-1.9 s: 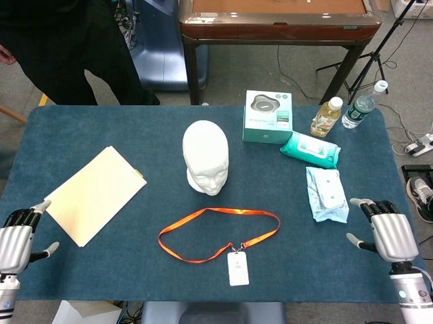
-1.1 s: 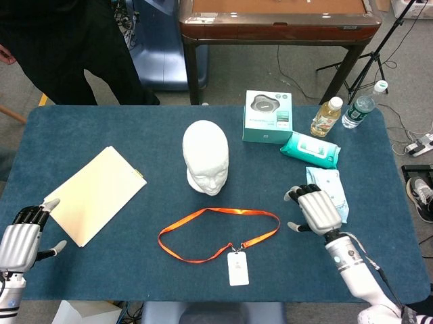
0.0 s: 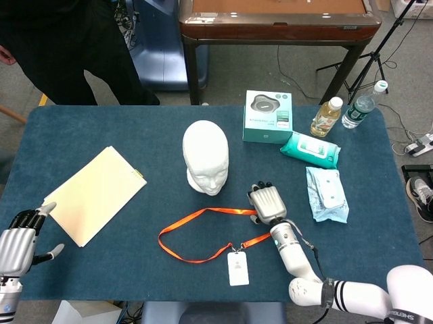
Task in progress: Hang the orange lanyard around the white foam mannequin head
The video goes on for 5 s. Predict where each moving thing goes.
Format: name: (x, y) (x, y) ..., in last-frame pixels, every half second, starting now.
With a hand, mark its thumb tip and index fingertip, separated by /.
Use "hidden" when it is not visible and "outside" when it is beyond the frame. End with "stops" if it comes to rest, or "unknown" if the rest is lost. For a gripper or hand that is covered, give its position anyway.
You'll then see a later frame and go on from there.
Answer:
left robot hand: (63, 245)/(55, 203) (60, 246)/(52, 205) (60, 247)/(52, 205) (60, 247)/(52, 206) (60, 248)/(52, 207) (69, 243)/(67, 207) (99, 237)/(103, 207) (131, 238)/(138, 209) (148, 237)/(156, 209) (161, 236)/(170, 209) (169, 235)/(177, 209)
right robot hand: (252, 217)/(251, 203) (250, 215)/(249, 205) (249, 215)/(248, 207) (249, 216)/(247, 210) (250, 215)/(248, 211) (248, 212)/(247, 209) stops

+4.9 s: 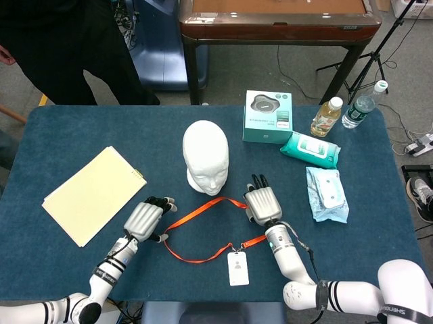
orange lanyard with white badge: (223, 240) (223, 240) (223, 240) (222, 240) (221, 240) (221, 239) (221, 239) (220, 241) (214, 237) (203, 229) (202, 202)
left robot hand: (167, 236)/(176, 210) (173, 232)/(180, 207) (170, 231)/(176, 210) (170, 229)/(171, 216) (168, 225)/(168, 218) (168, 223)/(167, 219) (167, 220)/(166, 217) (166, 219)/(164, 217) (159, 211)/(158, 208) (151, 197)/(150, 194) (157, 181)/(155, 178)
right robot hand: (247, 209)/(247, 207) (248, 209)/(248, 207) (247, 210)/(247, 207) (246, 211)/(246, 208) (246, 211)/(246, 208) (246, 211)/(246, 208) (246, 211)/(246, 208) (245, 211)/(246, 208) (242, 206)/(243, 203) (236, 196)/(239, 193) (241, 176)/(243, 172)

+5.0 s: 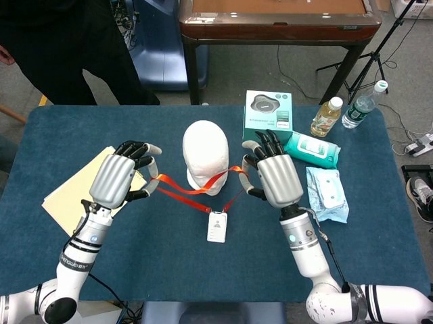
orange lanyard with white badge: (202, 200) (206, 188) (212, 173) (212, 165) (213, 159) (213, 158) (210, 164) (205, 175) stops
left robot hand: (157, 180)/(156, 177) (156, 161)/(154, 159) (156, 143)/(155, 140) (159, 132)/(157, 129) (160, 126)/(159, 124) (160, 127)/(159, 116) (153, 133)/(150, 107) (140, 141)/(133, 99) (104, 168)/(96, 123) (81, 206)/(72, 161) (72, 241)/(59, 197)
right robot hand: (241, 174)/(244, 171) (255, 155)/(258, 152) (264, 139)/(267, 136) (261, 129)/(264, 127) (260, 123)/(263, 121) (260, 120)/(263, 118) (260, 130)/(264, 114) (260, 145)/(266, 108) (292, 166)/(297, 130) (333, 195)/(338, 163) (358, 223)/(367, 195)

